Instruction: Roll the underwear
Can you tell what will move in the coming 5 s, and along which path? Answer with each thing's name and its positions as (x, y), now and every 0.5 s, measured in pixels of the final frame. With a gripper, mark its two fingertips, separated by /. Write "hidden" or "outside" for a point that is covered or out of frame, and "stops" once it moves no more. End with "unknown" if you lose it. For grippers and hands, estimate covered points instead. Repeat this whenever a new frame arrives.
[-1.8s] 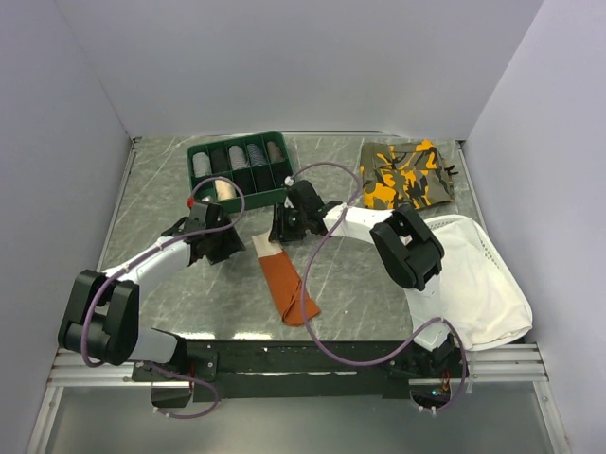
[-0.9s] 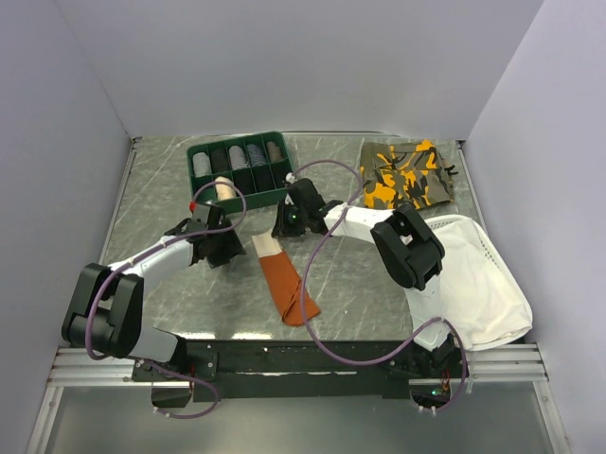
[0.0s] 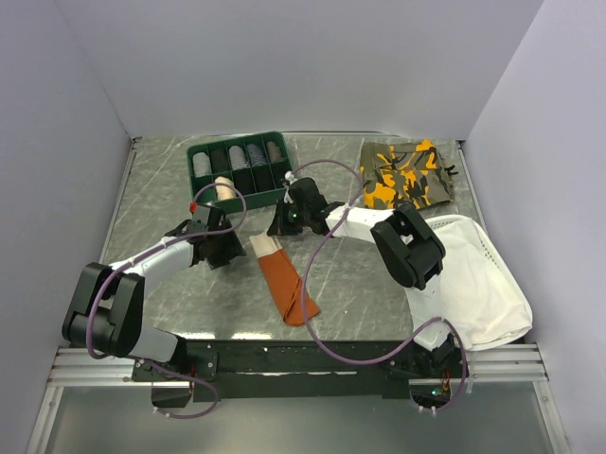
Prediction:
orange underwear with cream waistband: (285, 281) (284, 279) (285, 279) (285, 278) (285, 278) (285, 278) (284, 277) (284, 277) (284, 277) (287, 272) (290, 266)
robot's left gripper: (229, 261)/(245, 252) (229, 261)/(245, 253) (232, 251)/(249, 242) (258, 239)/(269, 232) (262, 244)/(271, 238) (261, 246)/(271, 240) (259, 244)/(271, 236) (248, 224)/(265, 216) (239, 232)/(257, 223) (237, 232)/(255, 223) (249, 224)/(267, 215)
robot's right gripper: (269, 233)/(269, 233) (266, 234)/(273, 235) (275, 225)/(286, 227) (290, 262)/(291, 262) (276, 277)/(277, 277) (283, 293)/(283, 293) (282, 281)/(284, 281) (280, 298)/(282, 298) (289, 304)/(290, 304) (310, 291)/(311, 291) (310, 274)/(318, 272)

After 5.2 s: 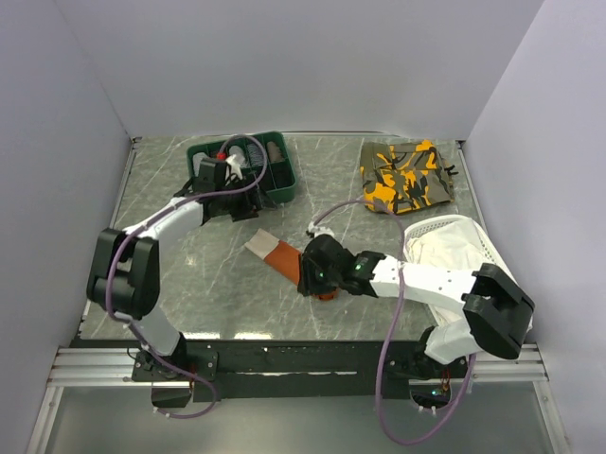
robot's left gripper: (259, 215)/(277, 207) (276, 218)/(293, 213) (280, 215)/(296, 212) (279, 231)/(298, 229) (266, 245)/(287, 243) (265, 267)/(285, 265) (274, 287)/(295, 285) (257, 287)/(283, 286) (259, 284)/(285, 284) (260, 293)/(285, 292) (261, 296)/(286, 292)
robot's right gripper: (299, 289)/(310, 287) (291, 313)/(306, 310) (292, 310)/(308, 308) (298, 301)/(314, 301) (311, 284)/(328, 287) (312, 265)/(329, 267) (319, 243)/(337, 242) (342, 238)/(356, 241) (341, 242)/(356, 244) (328, 237)/(344, 238) (312, 227)/(328, 227)

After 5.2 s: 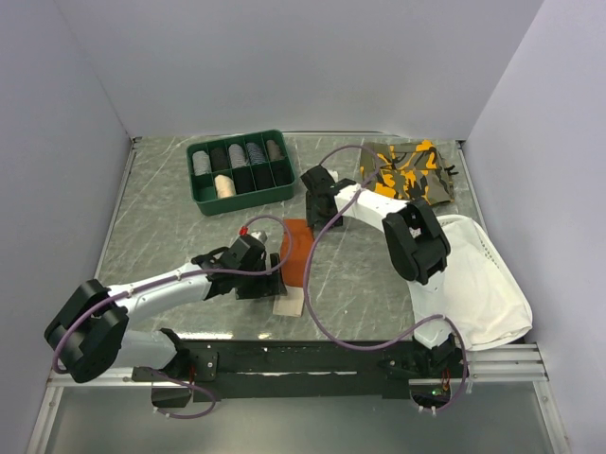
orange underwear with cream waistband: (295, 265) (295, 265) (295, 265) (295, 265) (295, 264) (287, 259) stops
robot's left gripper: (260, 295)/(286, 291) (266, 286)/(287, 282) (273, 287)/(286, 283) (277, 291)/(283, 289) (279, 290)/(280, 290) (266, 281)/(266, 281) (263, 280)/(263, 280) (253, 285)/(264, 280) (259, 286)/(264, 284) stops
robot's right gripper: (315, 226)/(331, 226) (338, 235)/(355, 237) (336, 252)/(352, 254) (330, 261)/(345, 261) (321, 270)/(336, 269) (299, 296)/(312, 287) (285, 311)/(295, 296) (277, 306)/(287, 290) (277, 309)/(286, 293) (271, 314)/(280, 298) (268, 315)/(274, 300)

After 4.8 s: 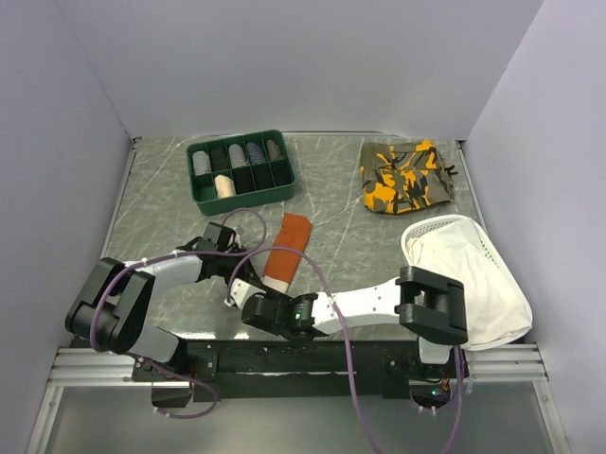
robot's left gripper: (261, 286)/(262, 285) (261, 286)/(262, 285) (261, 286)/(262, 285) (261, 286)/(263, 285) (257, 285)/(261, 283) (244, 281)/(252, 277) (237, 279)/(245, 275) (239, 283)/(247, 279) (244, 284)/(254, 279) (249, 287)/(256, 283) (251, 287)/(259, 284)
robot's right gripper: (269, 316)/(276, 300) (270, 310)/(275, 298) (272, 306)/(276, 297) (273, 305)/(273, 305) (270, 307)/(270, 307) (271, 309)/(271, 309) (272, 298)/(272, 298) (276, 288)/(276, 288) (279, 286)/(279, 286) stops

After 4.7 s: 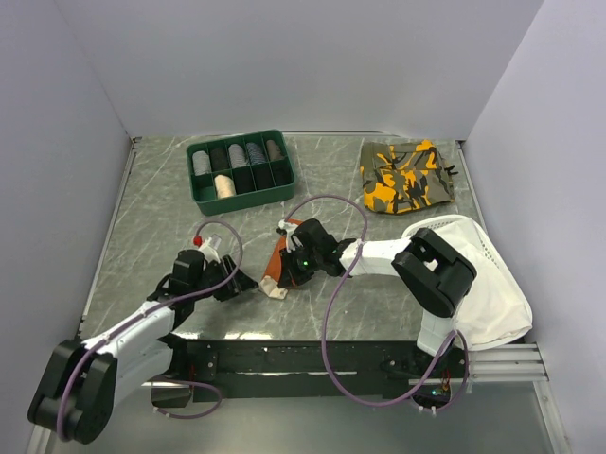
robot's left gripper: (250, 287)/(257, 284) (253, 286)/(263, 283) (254, 281)/(265, 277) (259, 279)/(269, 276) (251, 277)/(267, 273) (250, 282)/(263, 278) (246, 283)/(259, 279) (249, 285)/(262, 281) (259, 278)/(269, 275) (255, 277)/(272, 273) (250, 286)/(260, 282)

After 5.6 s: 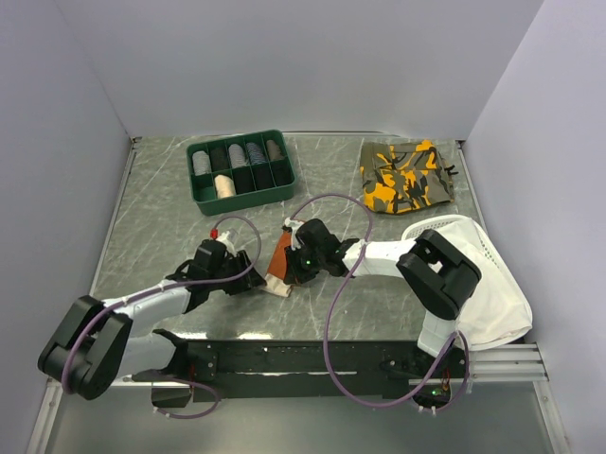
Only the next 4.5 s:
robot's left gripper: (255, 285)/(265, 281) (261, 281)/(269, 278) (270, 280)/(277, 278) (270, 280)/(278, 278) stops
robot's right gripper: (285, 281)/(285, 281) (283, 280)/(289, 277) (283, 271)/(292, 266) (286, 291)/(294, 283) (288, 293)/(295, 285) (294, 283)/(306, 272) (299, 305)/(309, 288) (295, 305)/(303, 287) (295, 290)/(302, 275) (294, 293)/(301, 279)

